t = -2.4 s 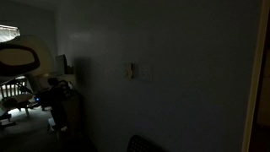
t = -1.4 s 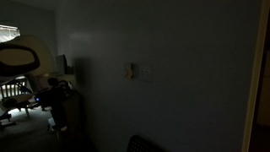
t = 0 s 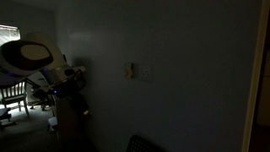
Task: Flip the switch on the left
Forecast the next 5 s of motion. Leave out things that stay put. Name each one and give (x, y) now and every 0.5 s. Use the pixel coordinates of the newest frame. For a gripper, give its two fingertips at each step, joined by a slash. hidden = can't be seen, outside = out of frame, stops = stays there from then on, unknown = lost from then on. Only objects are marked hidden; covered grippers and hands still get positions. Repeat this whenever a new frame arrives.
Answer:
black two-finger gripper: (89, 118)/(79, 119) (100, 110)/(89, 113) (110, 102)/(98, 106) (119, 95)/(106, 100) (120, 94)/(107, 100) (121, 93)/(107, 100) (120, 93)/(107, 101) (119, 94)/(106, 104) (119, 93)/(108, 106) (124, 79)/(117, 93) (131, 74)/(124, 88)

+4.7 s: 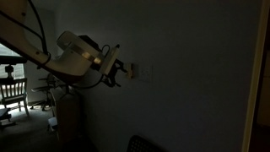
black two-finger gripper: (127, 72)/(121, 87) (133, 75)/(125, 88) (135, 76)/(128, 89) (137, 77)/(131, 90) (140, 74)/(134, 86) (141, 73)/(135, 86) (141, 81)/(134, 93) (143, 79)/(135, 90) (143, 79)/(136, 90) (143, 77)/(136, 89) (142, 73)/(137, 85)

